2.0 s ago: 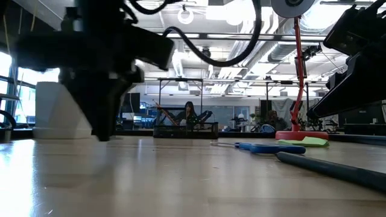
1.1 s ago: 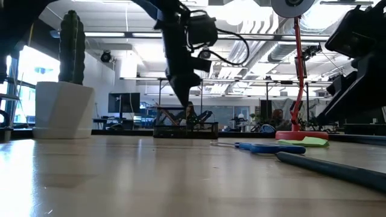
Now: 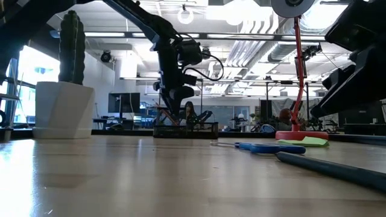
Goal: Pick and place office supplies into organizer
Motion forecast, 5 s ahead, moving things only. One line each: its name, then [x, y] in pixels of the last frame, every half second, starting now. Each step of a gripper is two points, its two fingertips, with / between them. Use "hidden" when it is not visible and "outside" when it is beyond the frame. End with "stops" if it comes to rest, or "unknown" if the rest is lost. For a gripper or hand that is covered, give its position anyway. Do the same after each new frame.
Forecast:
blue pen cap: hidden hidden hidden hidden hidden hidden hidden hidden hidden [385, 160] [373, 156]
robot's left gripper: [173, 108]/[176, 110] [188, 101]/[189, 103] [229, 32]/[229, 32] outside outside outside outside outside outside outside outside
robot's right gripper: [321, 112]/[313, 115] [319, 110]/[312, 113] [320, 131]/[313, 133] [300, 135]/[291, 139] [328, 112]/[315, 119] [381, 121]/[363, 124] outside outside outside outside [379, 157]/[381, 155]

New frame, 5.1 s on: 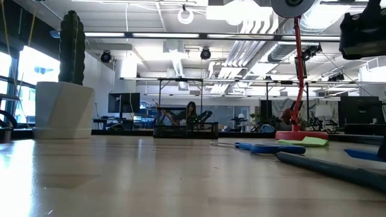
blue pen cap: [370, 156] [294, 119] [225, 92] [197, 86] [188, 91] [179, 96] [174, 95] [173, 95] [172, 100] [173, 101] [175, 102]
robot's right gripper: [376, 157]/[377, 155] [293, 108]/[296, 108] [225, 92]/[227, 92] [191, 81]/[194, 82] [186, 88]/[189, 89] [179, 95]/[181, 95] [173, 95]/[175, 95] [172, 92]/[174, 93] [172, 100]/[174, 100] stops

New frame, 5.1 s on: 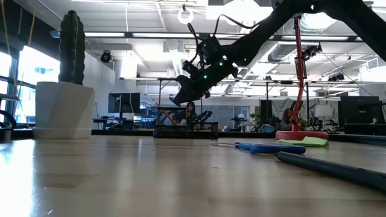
robot's left gripper: outside outside outside outside outside outside outside [155, 19]/[135, 10] [21, 31]/outside outside outside
robot's right gripper: [174, 101]/[177, 102] [174, 103]/[181, 103] [210, 85]/[214, 84] [249, 63]/[249, 66] [271, 36]/[266, 42] [281, 22]/[273, 30] [287, 18]/[279, 27] [298, 42]/[289, 49] [303, 49]/[292, 54] [304, 48]/[293, 53] [308, 46]/[296, 52]

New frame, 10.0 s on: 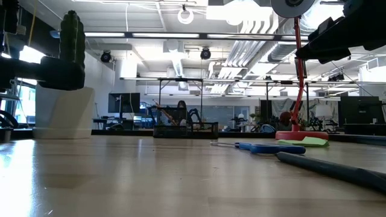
orange pencil: hidden [16, 87] [87, 114] [177, 148] [212, 161] [212, 161] [212, 161] [211, 160] [209, 159] [199, 166] [175, 185]
robot's left gripper: outside [0, 111]/outside outside [178, 26]/[177, 25] [179, 81]/[169, 76] [179, 124]/[169, 124] [181, 128]/[173, 128] [177, 146]/[168, 148] [171, 151]/[166, 152] [167, 145]/[166, 146] [179, 125]/[178, 126]
robot's right gripper: [309, 50]/[298, 56] [310, 50]/[298, 56] [327, 44]/[311, 51] [337, 50]/[321, 57] [324, 52]/[312, 59] [324, 58]/[312, 64] [326, 62]/[313, 67] stops

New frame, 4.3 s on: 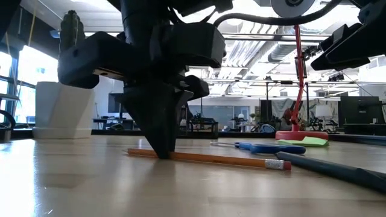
orange pencil: [208, 159] [184, 177] [160, 196] hidden hidden hidden hidden hidden hidden hidden hidden
robot's left gripper: [171, 145]/[168, 146] [168, 142]/[167, 143] [196, 92]/[196, 92] [178, 89]/[175, 87] [186, 71]/[182, 71] [220, 83]/[219, 83] [202, 74]/[202, 74] [7, 29]/outside outside outside outside
robot's right gripper: [326, 62]/[313, 67] [327, 62]/[314, 67] [338, 61]/[322, 67] [338, 65]/[324, 71] [347, 88]/[335, 91] outside outside outside outside/[377, 73] outside outside

